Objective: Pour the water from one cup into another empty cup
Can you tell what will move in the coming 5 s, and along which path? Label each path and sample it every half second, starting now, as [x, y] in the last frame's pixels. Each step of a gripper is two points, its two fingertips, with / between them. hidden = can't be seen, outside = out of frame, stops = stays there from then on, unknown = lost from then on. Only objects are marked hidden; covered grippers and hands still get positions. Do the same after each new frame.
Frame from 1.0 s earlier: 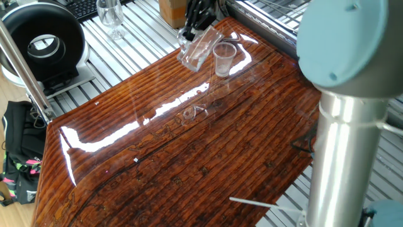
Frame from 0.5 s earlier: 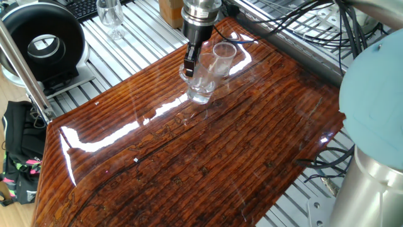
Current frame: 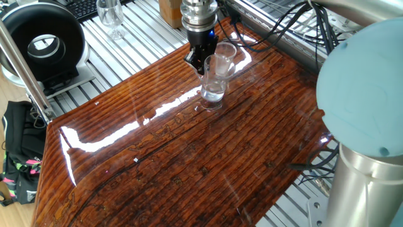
gripper: [202, 72]/[202, 72] [203, 74]/[204, 73] [203, 76]/[204, 75] [205, 76]/[205, 76] [206, 77]/[206, 76] [207, 77]/[209, 76] [206, 78]/[209, 75] [203, 81]/[209, 75] [200, 82]/[209, 74] [198, 80]/[207, 71] [196, 66]/[202, 61]

